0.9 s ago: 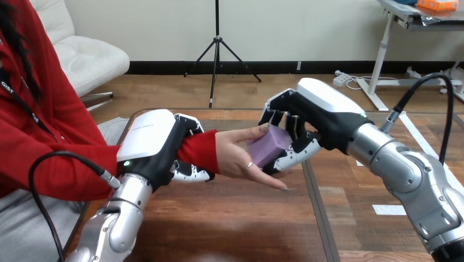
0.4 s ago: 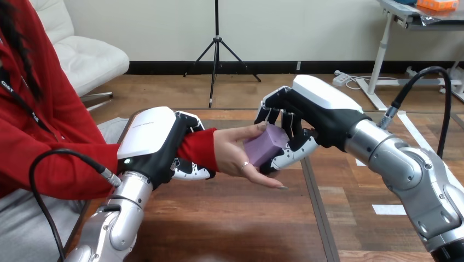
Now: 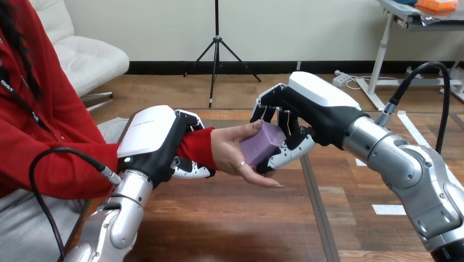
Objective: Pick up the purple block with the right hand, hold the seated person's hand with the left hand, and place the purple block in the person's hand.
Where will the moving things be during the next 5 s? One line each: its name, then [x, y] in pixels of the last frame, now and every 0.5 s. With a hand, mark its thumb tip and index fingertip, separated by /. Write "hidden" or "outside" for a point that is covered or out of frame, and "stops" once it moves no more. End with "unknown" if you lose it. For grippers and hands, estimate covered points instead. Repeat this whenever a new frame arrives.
purple block: [262, 144] [260, 143] [260, 141] [259, 138] [258, 135] [261, 126] [265, 119] [270, 119] [272, 122] [263, 146] [238, 185]
left robot hand: [213, 173]/[204, 131] [215, 171]/[204, 130] [219, 170]/[209, 126] [223, 169]/[214, 123] [227, 168]/[218, 119] [237, 163]/[222, 113] [245, 161]/[226, 108] [249, 167]/[229, 112] [253, 175]/[234, 115] [255, 180]/[238, 121] [254, 179]/[239, 124]
right robot hand: [258, 169]/[252, 124] [256, 169]/[250, 122] [255, 165]/[248, 119] [254, 162]/[246, 117] [253, 159]/[244, 114] [251, 148]/[252, 104] [249, 137]/[261, 97] [254, 136]/[267, 102] [263, 136]/[273, 107] [270, 142]/[268, 125] [276, 145]/[268, 133]
person's hand: [281, 185]/[262, 124] [281, 184]/[260, 123] [280, 180]/[260, 120] [280, 177]/[261, 117] [280, 173]/[261, 114] [275, 159]/[262, 101] [273, 147]/[264, 90] [274, 144]/[264, 92] [275, 145]/[264, 102] [273, 166]/[259, 125] [255, 203]/[235, 177]

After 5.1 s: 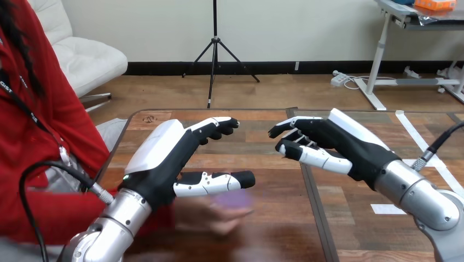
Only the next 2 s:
purple block: [232, 194] [192, 197] [172, 196] stops
left robot hand: [254, 179]/[239, 124] [251, 179]/[238, 127] [245, 175]/[233, 128] [229, 171]/[225, 132] [207, 172]/[215, 144]
right robot hand: [277, 145]/[269, 134] [280, 143]/[273, 131] [286, 142]/[277, 128] [304, 145]/[288, 127] [328, 153]/[299, 132]
person's hand: [251, 211]/[229, 188] [205, 217]/[191, 189] [186, 210]/[172, 184] [187, 212]/[175, 177] [186, 211]/[170, 176]

